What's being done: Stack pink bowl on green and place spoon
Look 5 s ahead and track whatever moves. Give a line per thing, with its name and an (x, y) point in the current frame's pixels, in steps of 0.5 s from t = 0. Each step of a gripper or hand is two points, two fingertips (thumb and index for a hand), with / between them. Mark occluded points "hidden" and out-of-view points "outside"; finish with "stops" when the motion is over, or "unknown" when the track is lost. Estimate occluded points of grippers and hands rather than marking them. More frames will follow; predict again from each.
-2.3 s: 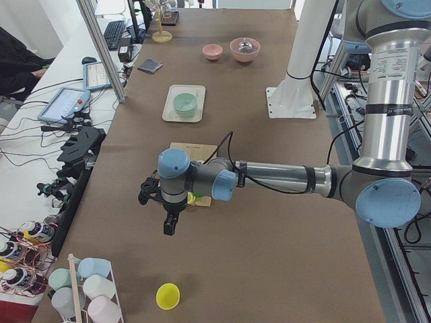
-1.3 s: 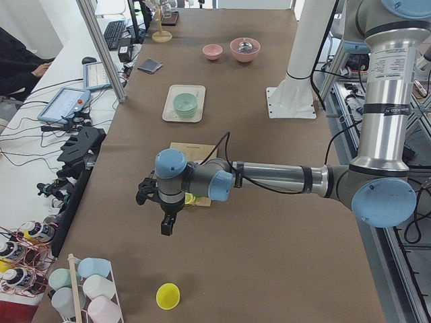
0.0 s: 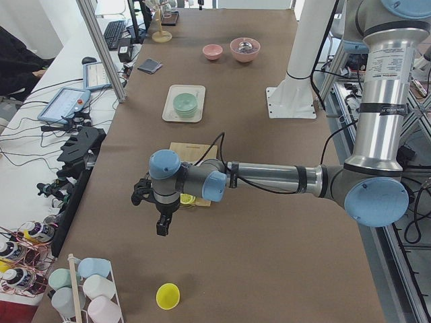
robot's left gripper: (165, 233)/(174, 211) (163, 230)/(172, 208) (165, 229)/(174, 207) (165, 228)/(174, 206) (164, 228)/(173, 206) (161, 222)/(170, 201) (160, 182)/(165, 163) (175, 150)/(178, 134) (177, 142)/(180, 127) (176, 140)/(179, 125) (176, 139)/(179, 124)
robot's right gripper: (202, 10)/(204, 6) (202, 10)/(204, 6) (202, 10)/(204, 6) (202, 10)/(204, 6) (202, 10)/(204, 6) (202, 10)/(204, 6) (203, 10)/(204, 6) (204, 18)/(206, 14) (208, 34)/(210, 29) (213, 46)/(214, 41) (215, 49)/(215, 46)

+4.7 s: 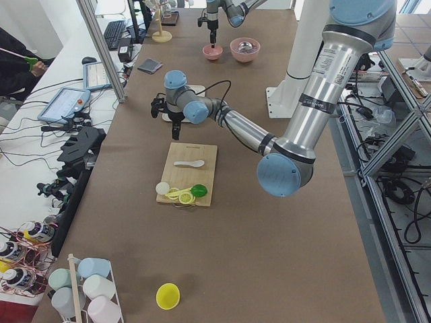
small pink bowl: (212, 52) (211, 49) (209, 46) (203, 44) (197, 42) (194, 43) (193, 45) (191, 47) (185, 54) (181, 62) (178, 75)
white spoon: (190, 164) (190, 164) (190, 164) (190, 164) (190, 164) (190, 164) (190, 164) (189, 162) (187, 153) (184, 146) (183, 144)
robot's left gripper: (176, 139)/(179, 124) (176, 139)/(179, 124) (177, 145)/(179, 131) (178, 155)/(181, 141) (178, 164)/(182, 150) (179, 168)/(183, 155) (181, 168)/(183, 158) (183, 165)/(183, 163) (182, 157)/(182, 154) (176, 148)/(176, 145) (175, 146)/(175, 143)
robot's right gripper: (214, 48)/(215, 43) (215, 49)/(215, 48) (212, 43)/(212, 43) (205, 39)/(205, 39) (199, 39)/(200, 39) (197, 41)/(197, 41) (196, 42)/(196, 42) (195, 43)/(195, 43) (193, 47)/(193, 47) (184, 59)/(184, 59) (181, 72)/(181, 72)

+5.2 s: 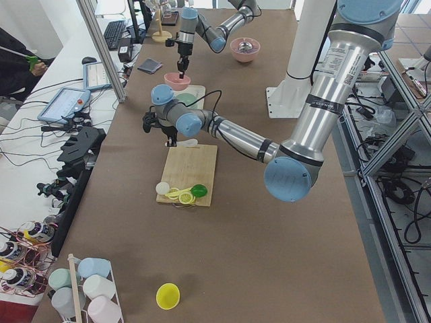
small pink bowl: (177, 81) hidden hidden hidden hidden hidden hidden (185, 102) stops
white spoon: (182, 143) (182, 131) (181, 118) (181, 114) (181, 113) (180, 110) (178, 98) (177, 87) (178, 87) (179, 92) (180, 101)
robot's left gripper: (174, 146)/(175, 143) (172, 137)/(172, 135) (172, 121)/(172, 118) (172, 116)/(172, 113) (172, 115)/(172, 112) (171, 115)/(172, 112) (172, 95)/(172, 92) (170, 87)/(171, 85) (171, 87)/(172, 84) (172, 91)/(173, 86) (172, 101)/(177, 86)
robot's right gripper: (181, 79)/(182, 79) (184, 85)/(184, 85) (186, 89)/(186, 89) (189, 93)/(189, 92) (190, 94)/(190, 94) (187, 93)/(189, 92) (177, 79)/(184, 76) (179, 64)/(185, 62) (179, 57)/(184, 55) stops

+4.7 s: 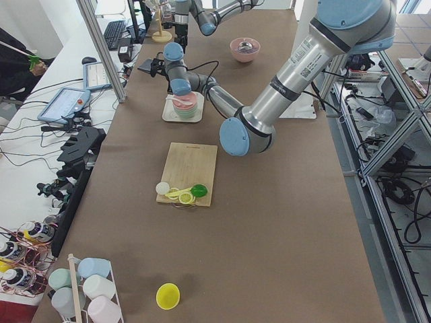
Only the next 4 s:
human hand: (41, 63)/(46, 67) (42, 63)/(46, 67) (42, 64)/(47, 67) (43, 64)/(47, 67) (43, 64)/(48, 67) (42, 63)/(47, 66) (40, 61)/(45, 63) (38, 59)/(42, 61) (36, 57)/(41, 60)
robot's left gripper: (172, 92)/(174, 84) (171, 108)/(176, 93) (149, 134)/(156, 117) (133, 170)/(147, 154) (149, 212)/(161, 193) (155, 223)/(165, 204) (158, 223)/(167, 202) (156, 225)/(164, 202) (156, 227)/(164, 203)
robot's right gripper: (178, 56)/(184, 54) (179, 50)/(184, 48) (188, 41)/(190, 37) (203, 30)/(204, 25) (207, 20)/(208, 15) (212, 9)/(213, 3) stops

